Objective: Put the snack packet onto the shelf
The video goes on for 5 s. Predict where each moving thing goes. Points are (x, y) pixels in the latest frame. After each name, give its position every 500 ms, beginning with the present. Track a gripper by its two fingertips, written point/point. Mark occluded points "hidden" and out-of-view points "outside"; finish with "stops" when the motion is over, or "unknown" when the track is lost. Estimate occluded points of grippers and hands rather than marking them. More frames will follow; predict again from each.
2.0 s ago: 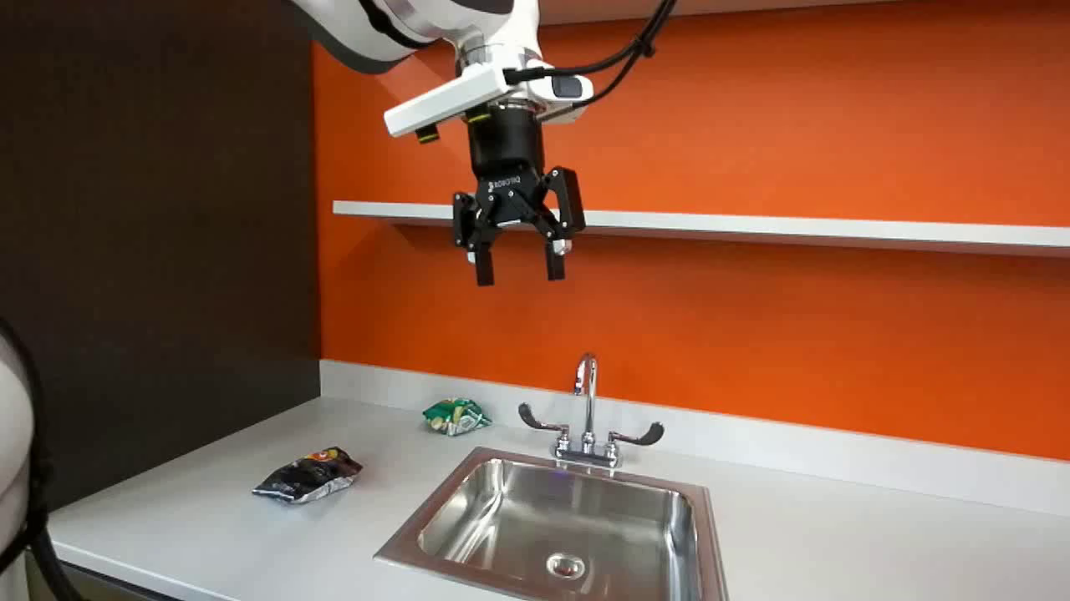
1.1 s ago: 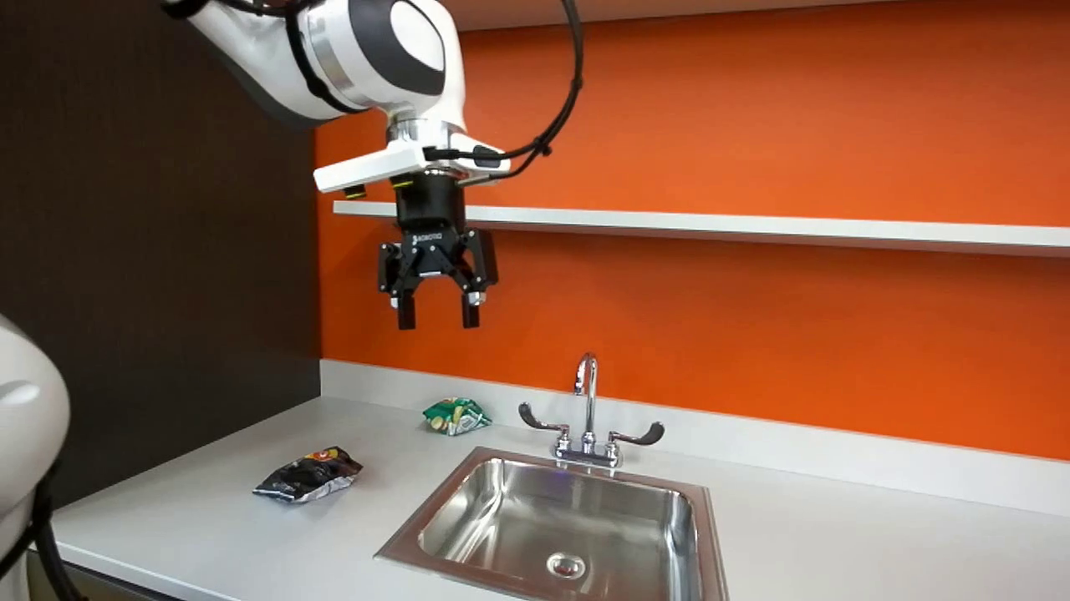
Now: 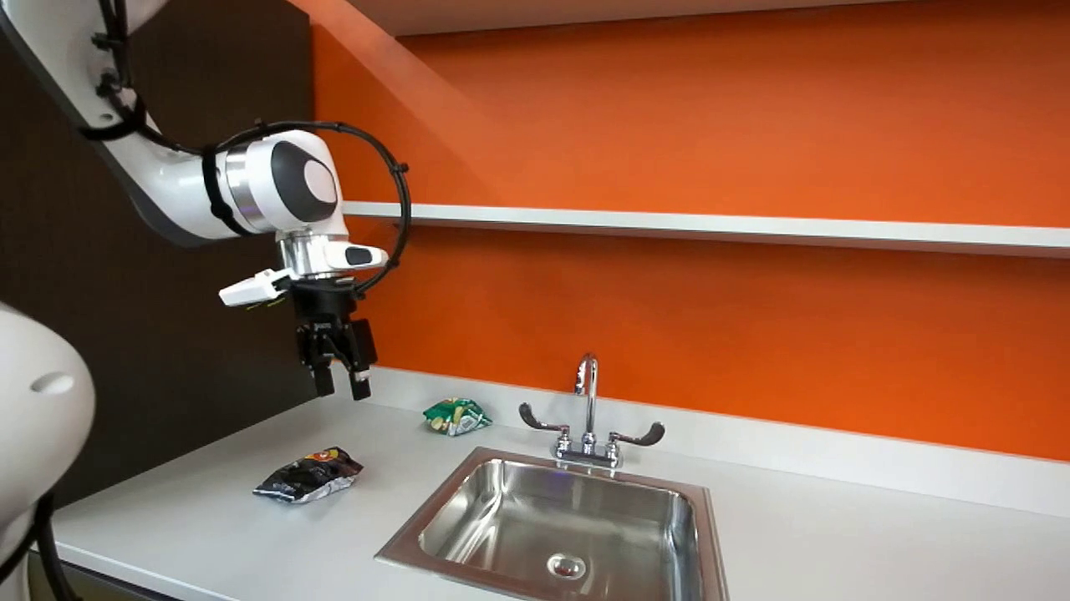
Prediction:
gripper: (365, 397)/(328, 395) (331, 429)/(300, 423) (313, 439)/(284, 430) (307, 451)/(279, 441) (308, 459)/(280, 447) (314, 468)/(287, 456) (316, 475)/(290, 462) (317, 478)/(292, 465) (311, 483)/(299, 476) (306, 477)/(306, 477) (309, 477)/(309, 477)

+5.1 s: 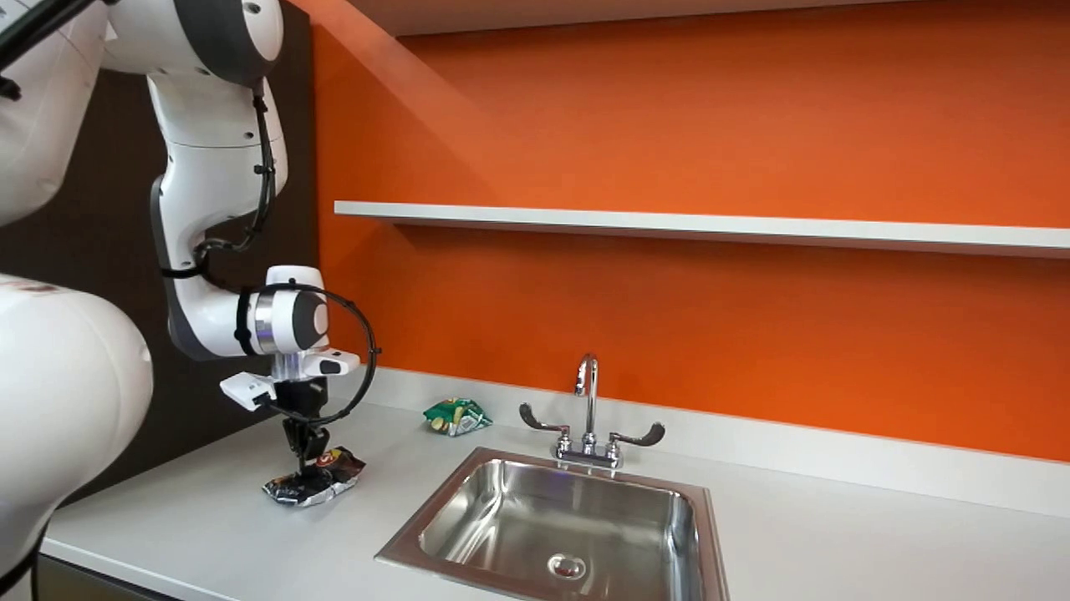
black snack packet: (316, 477) (333, 445) (344, 402) (344, 357) (352, 283) (365, 219) (370, 176) (380, 158) (400, 166) (412, 177) (420, 185)
gripper: (310, 476)/(309, 476) (325, 445)/(325, 445) (340, 399)/(340, 399) (335, 358)/(335, 358) (343, 279)/(343, 279) (357, 215)/(357, 215) (358, 168)/(358, 168) (371, 154)/(370, 154) (392, 160)/(392, 160) (408, 179)/(408, 179) (418, 186)/(418, 186)

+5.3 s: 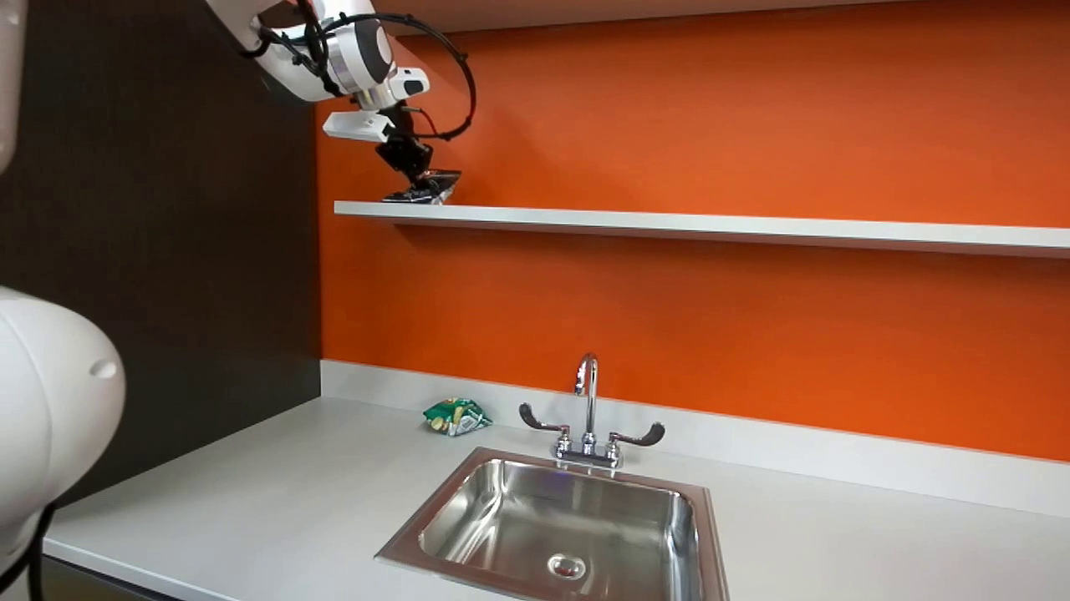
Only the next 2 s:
gripper: (423, 188)/(420, 187) (436, 182)/(413, 180) (440, 165)/(407, 164) (425, 157)/(388, 164) (413, 194)/(366, 199)

